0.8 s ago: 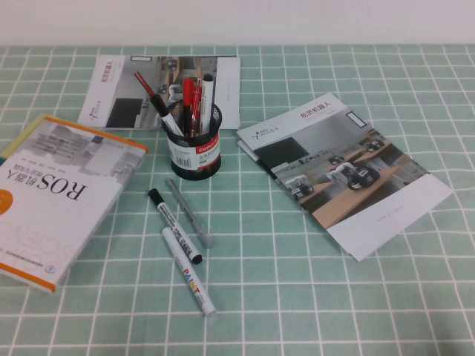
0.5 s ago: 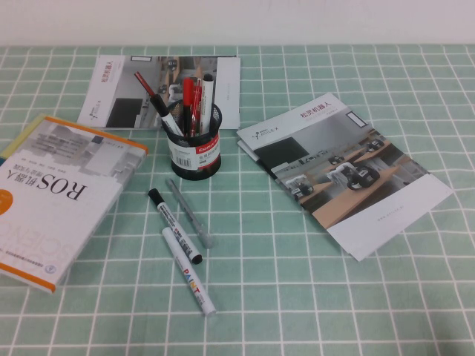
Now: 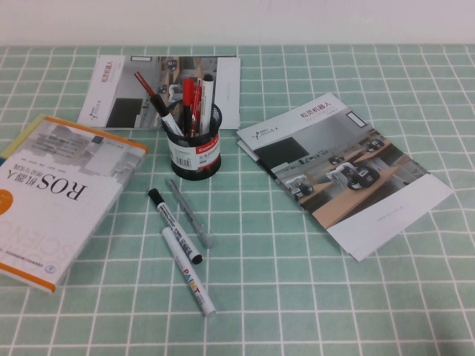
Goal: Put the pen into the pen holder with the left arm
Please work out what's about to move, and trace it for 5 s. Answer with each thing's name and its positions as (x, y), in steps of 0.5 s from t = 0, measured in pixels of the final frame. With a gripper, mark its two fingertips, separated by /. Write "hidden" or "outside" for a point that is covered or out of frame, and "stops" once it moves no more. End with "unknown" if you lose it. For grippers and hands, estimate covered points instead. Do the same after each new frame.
white paint marker: (189, 271) (189, 271) (189, 271) (189, 271) (189, 271) (189, 271) (184, 274) (176, 277) (173, 243) (175, 151) (178, 81)
white marker with black cap: (175, 225) (175, 225) (175, 225) (175, 225) hidden hidden hidden hidden (208, 211) stops
translucent grey pen: (190, 213) (190, 213) (190, 213) (190, 213) hidden hidden hidden hidden (210, 203) stops
robot's left gripper: outside outside (15, 239)/(15, 239) (137, 239)/(137, 239) (205, 257)/(222, 260) (187, 278)/(225, 276) (167, 280)/(202, 279) (165, 279)/(188, 281) (170, 258)/(178, 260) (179, 77)/(187, 79) (181, 85)/(188, 86)

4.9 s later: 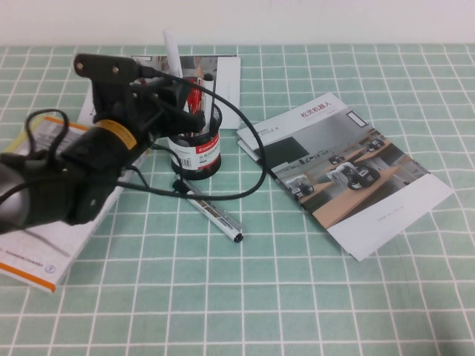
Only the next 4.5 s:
white paint marker: (177, 77) (181, 96) (185, 114) (188, 125) stops
robot's left gripper: (179, 83)/(186, 84) (181, 102)/(188, 103) (156, 94)/(192, 98) (107, 106)/(107, 106) (39, 237)/(39, 237) (30, 267)/(30, 267) outside outside stops

